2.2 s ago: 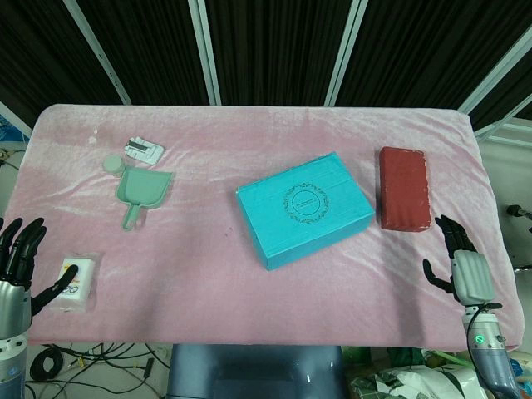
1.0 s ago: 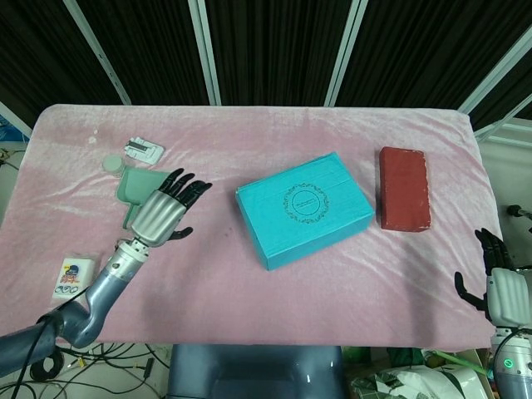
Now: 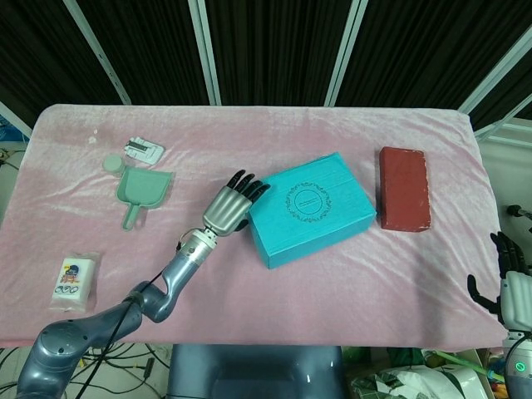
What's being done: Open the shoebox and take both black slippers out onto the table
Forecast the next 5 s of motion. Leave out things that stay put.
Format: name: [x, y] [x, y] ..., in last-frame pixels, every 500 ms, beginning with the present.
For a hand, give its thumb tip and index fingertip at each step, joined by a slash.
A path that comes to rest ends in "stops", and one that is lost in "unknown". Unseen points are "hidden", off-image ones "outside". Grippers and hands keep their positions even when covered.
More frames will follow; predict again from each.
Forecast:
turquoise shoebox: [307, 209] [316, 206] [309, 190] [291, 170] [288, 173] [288, 173] [288, 173] [286, 175] [267, 188] [253, 197] [253, 197]
black slipper: hidden hidden hidden [293, 192] [293, 192] [293, 192] [293, 192] [291, 194] [266, 208] [248, 218] [248, 218]
black slipper: hidden hidden hidden [316, 208] [316, 207] [316, 207] [316, 207] [314, 210] [280, 230] [256, 244] [256, 244]
left hand: [247, 221]/[269, 186] [258, 211]/[271, 188] [252, 197]/[254, 180] [231, 181]/[222, 173] [210, 190]/[201, 171] [217, 211]/[219, 179] [257, 223]/[269, 205] [271, 236]/[280, 219] [233, 239]/[235, 218] [210, 234]/[207, 205] [220, 225]/[223, 186]
right hand: [471, 276]/[491, 234] [470, 277]/[490, 235] [467, 277]/[487, 234] [464, 275]/[483, 232] [460, 272]/[478, 228] [460, 273]/[478, 230] [467, 277]/[485, 235] [469, 278]/[487, 236] [465, 275]/[482, 233] [462, 273]/[479, 231] [466, 275]/[483, 233]

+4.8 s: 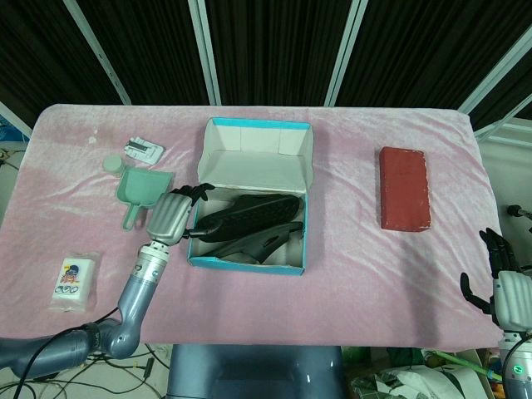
black slipper: [248, 218] [248, 218] [249, 218] [250, 216] [251, 209] [227, 201] [166, 201] [145, 213] [156, 232] [159, 237] [159, 237]
left hand: [218, 227]/[214, 187] [223, 221]/[236, 184] [233, 225]/[246, 188] [237, 227]/[252, 194] [234, 222]/[248, 192] [204, 220]/[216, 186] [147, 221]/[157, 187] [117, 232]/[119, 192] [97, 247]/[84, 195] [73, 265]/[51, 210] [67, 270]/[43, 215]
right hand: [464, 273]/[480, 232] [468, 278]/[487, 235] [472, 279]/[492, 237] [475, 280]/[497, 239] [474, 278]/[496, 237] [464, 273]/[483, 230] [449, 265]/[464, 221] [408, 257]/[412, 211] [334, 253]/[317, 200] [278, 252]/[253, 206] [271, 256]/[247, 216]

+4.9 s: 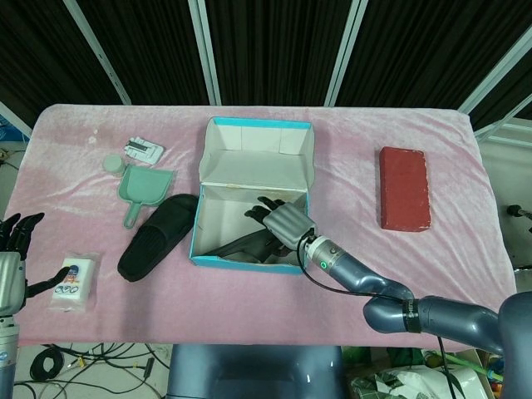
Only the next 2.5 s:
black slipper: [256, 244] [254, 245] [248, 239] [283, 217] [359, 211] [387, 220]
left hand: [67, 269]/[43, 214] [67, 272]/[42, 219] [70, 275]/[45, 222] [73, 274]/[48, 221] [76, 277]/[54, 222] [73, 280]/[49, 225]
right hand: [270, 255]/[245, 214] [274, 259]/[255, 228] [270, 247]/[257, 223] [311, 230]/[302, 202] [378, 229]/[375, 202] [403, 240]/[404, 207]

